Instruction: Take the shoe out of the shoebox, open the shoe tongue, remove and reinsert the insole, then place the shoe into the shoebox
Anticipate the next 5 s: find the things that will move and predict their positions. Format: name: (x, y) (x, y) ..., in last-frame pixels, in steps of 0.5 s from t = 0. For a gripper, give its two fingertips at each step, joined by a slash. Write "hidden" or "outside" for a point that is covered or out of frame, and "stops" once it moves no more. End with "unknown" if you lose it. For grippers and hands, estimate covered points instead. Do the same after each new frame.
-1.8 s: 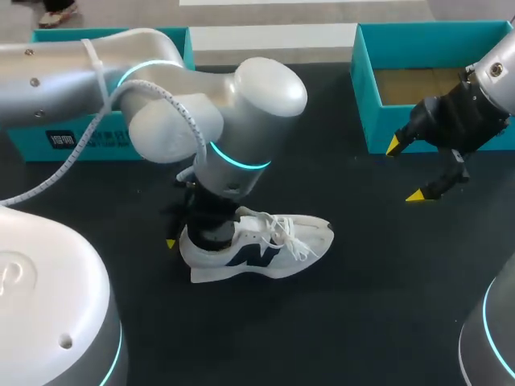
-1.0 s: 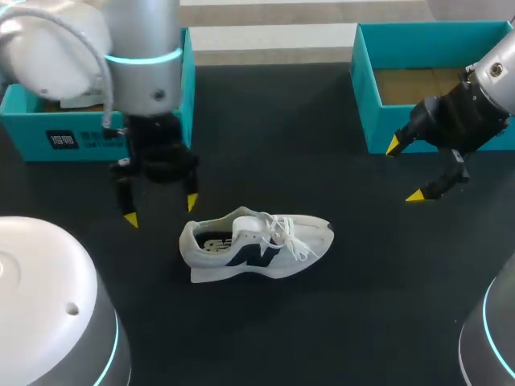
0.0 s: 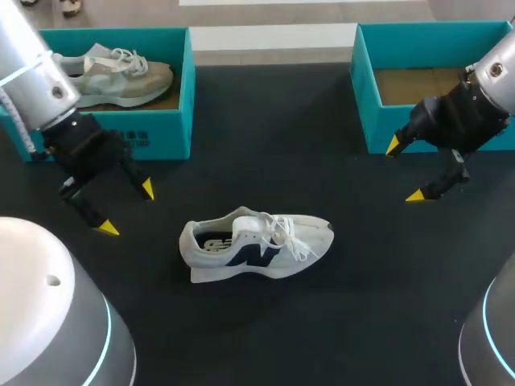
robot's left gripper: (148, 204)/(118, 236) (123, 214)/(105, 248) (116, 217)/(105, 253) (122, 224)/(111, 264) (123, 233)/(115, 273) (125, 234)/(116, 273) (125, 233)/(116, 271) (124, 233)/(116, 271) (144, 241)/(143, 278) (148, 242)/(149, 280) (165, 238)/(168, 275)

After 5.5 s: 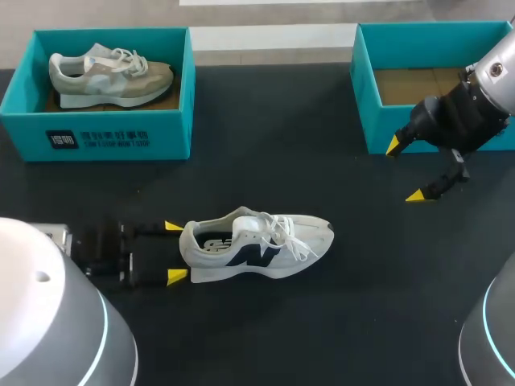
robot's left gripper: (183, 238)/(186, 273) (193, 239)/(196, 275) (204, 237)/(207, 273) (208, 237)/(211, 273) (208, 240)/(211, 272) (203, 230)/(203, 262) stops
robot's right gripper: (409, 202)/(391, 161) (409, 202)/(391, 161) (409, 202)/(391, 161) (409, 202)/(391, 161) (409, 202)/(391, 161) (409, 202)/(391, 161) (409, 202)/(391, 161) (409, 202)/(391, 161) (393, 182)/(392, 143) (373, 175)/(392, 142) (333, 185)/(367, 162)

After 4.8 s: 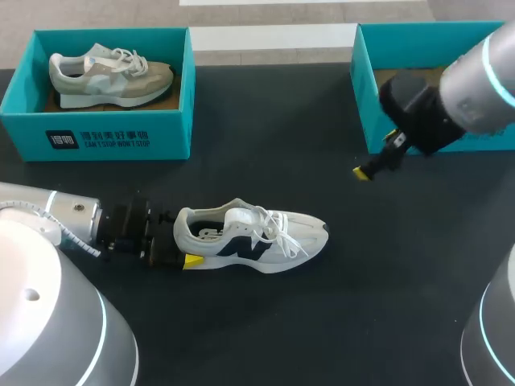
robot's right gripper: (358, 178)/(384, 150) (304, 202)/(342, 180) (275, 220)/(312, 199) (268, 222)/(304, 201) (252, 218)/(294, 206) (231, 225)/(275, 216) (229, 222)/(274, 219) (222, 217)/(267, 216) (213, 227)/(258, 223) (218, 227)/(248, 223) (238, 225)/(239, 224)

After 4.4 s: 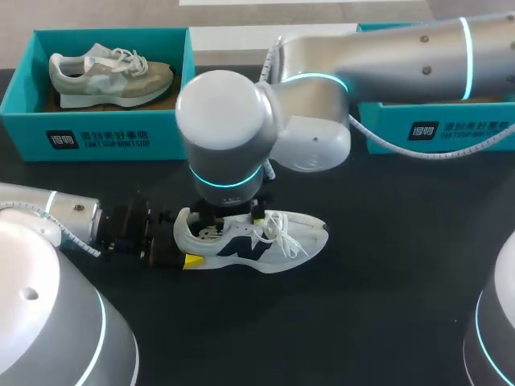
robot's right gripper: (216, 228)/(251, 223) (235, 226)/(240, 225) (242, 219)/(244, 219) (254, 213)/(255, 213) (258, 206)/(259, 205) (276, 203)/(277, 202) (290, 209)/(290, 208) (298, 216)/(299, 215) (309, 225)/(310, 221) (302, 228)/(315, 196) (291, 217)/(302, 175)

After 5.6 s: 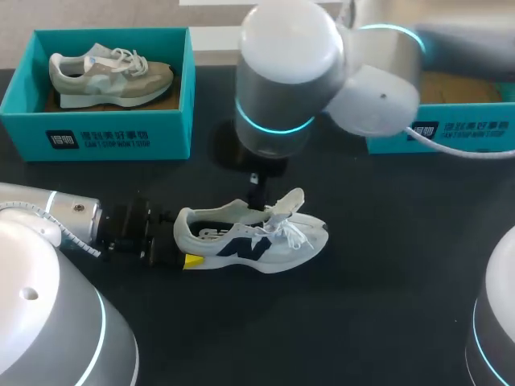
black insole: (251, 239) (251, 239) (251, 239) (251, 239) (251, 239) (251, 239) (251, 239) (251, 239) (253, 234) (243, 226) (235, 222)
robot's right gripper: (258, 209)/(265, 169) (234, 214)/(236, 205) (231, 213)/(231, 213) (216, 226)/(216, 226) (223, 235)/(223, 235) (232, 229)/(232, 229) (230, 236)/(233, 224) (231, 239)/(231, 238) (240, 221)/(240, 221) (240, 211)/(240, 210) (216, 206)/(216, 206)

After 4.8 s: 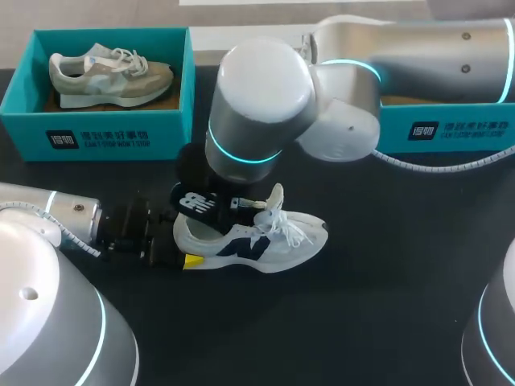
black insole: (237, 222) (232, 221) (229, 221) (229, 221) (229, 221) (229, 221) (229, 222) (224, 213) (209, 189) (203, 178) (194, 164)
robot's right gripper: (222, 205)/(222, 205) (212, 211)/(212, 208) (208, 217)/(216, 190) (199, 216)/(209, 188) (207, 218)/(210, 198) (206, 215)/(207, 206) (204, 224)/(204, 216) (195, 215)/(195, 214) (175, 170)/(176, 169) (176, 163)/(177, 163) (174, 131)/(175, 131)

